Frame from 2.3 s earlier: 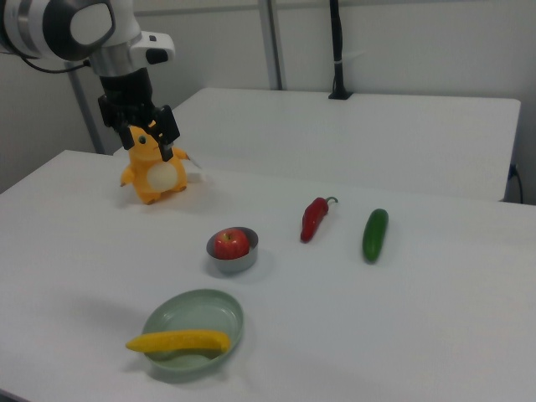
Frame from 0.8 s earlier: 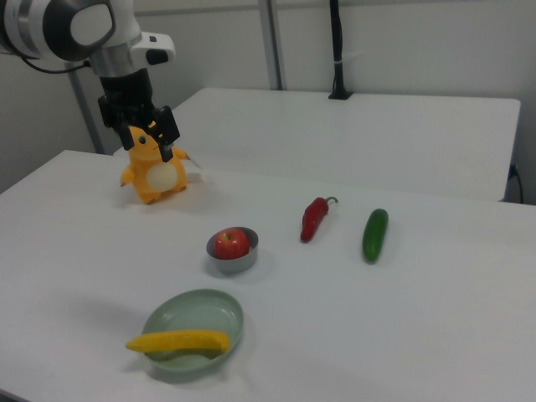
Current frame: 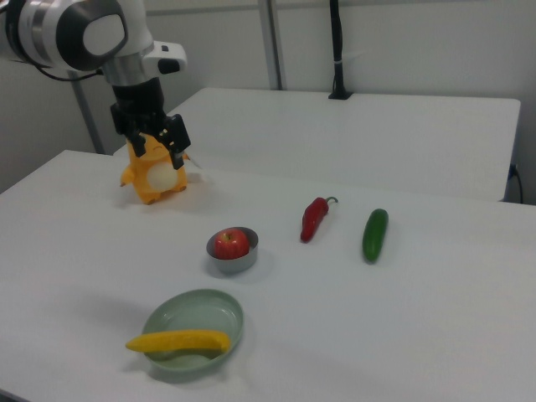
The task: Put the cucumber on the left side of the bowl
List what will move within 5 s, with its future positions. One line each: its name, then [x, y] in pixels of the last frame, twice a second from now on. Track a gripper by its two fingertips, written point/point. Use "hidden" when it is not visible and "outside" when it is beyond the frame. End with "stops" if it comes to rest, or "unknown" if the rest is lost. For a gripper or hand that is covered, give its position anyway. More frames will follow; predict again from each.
green cucumber: [375, 235] [375, 235] [375, 235] [375, 235] [375, 235] [375, 235] [375, 235] [375, 235] [368, 215] [359, 187] [349, 159]
gripper: [182, 167]/[147, 156] [227, 156]/[191, 146] [291, 160]/[253, 152] [351, 177]/[314, 170] [376, 205]/[340, 198] [386, 226]/[351, 220] [399, 241]/[364, 233] [392, 249]/[362, 242] [386, 244]/[369, 241] [385, 199]/[368, 197] [353, 172]/[335, 169]

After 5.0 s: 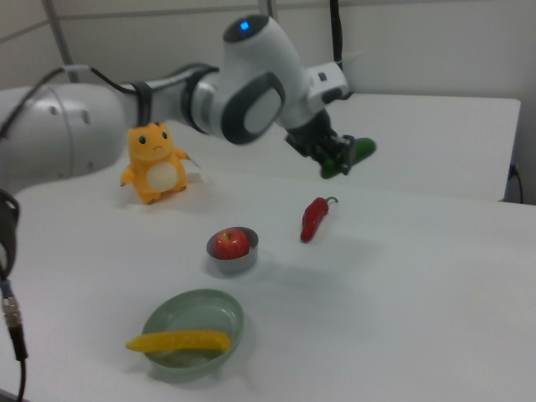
green cucumber: [348, 157] [269, 166] [190, 175] [156, 200] [162, 214] [177, 224] [187, 233] [192, 240] [192, 243] [193, 247] [193, 249]
gripper: [351, 172]/[332, 168] [277, 162]/[259, 157] [187, 179]/[168, 174] [152, 208]/[133, 205] [168, 225]/[150, 222] [182, 235]/[166, 231] [187, 242]/[171, 239] [193, 251]/[178, 248] [196, 251]/[177, 248] [200, 234]/[170, 229] [178, 181]/[149, 171]

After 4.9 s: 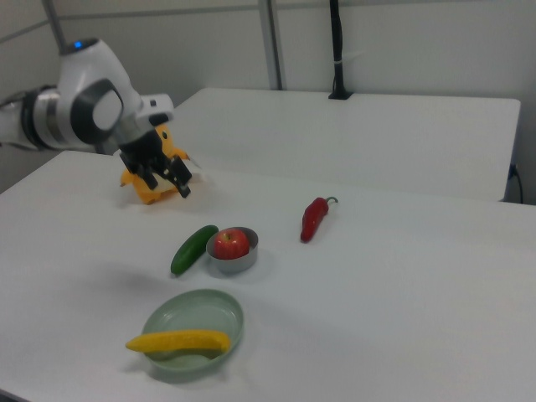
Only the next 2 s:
gripper: [188, 193]/[158, 186] [152, 162]/[125, 146] [141, 158]/[116, 141] [159, 147]/[129, 132] [170, 141]/[133, 132]

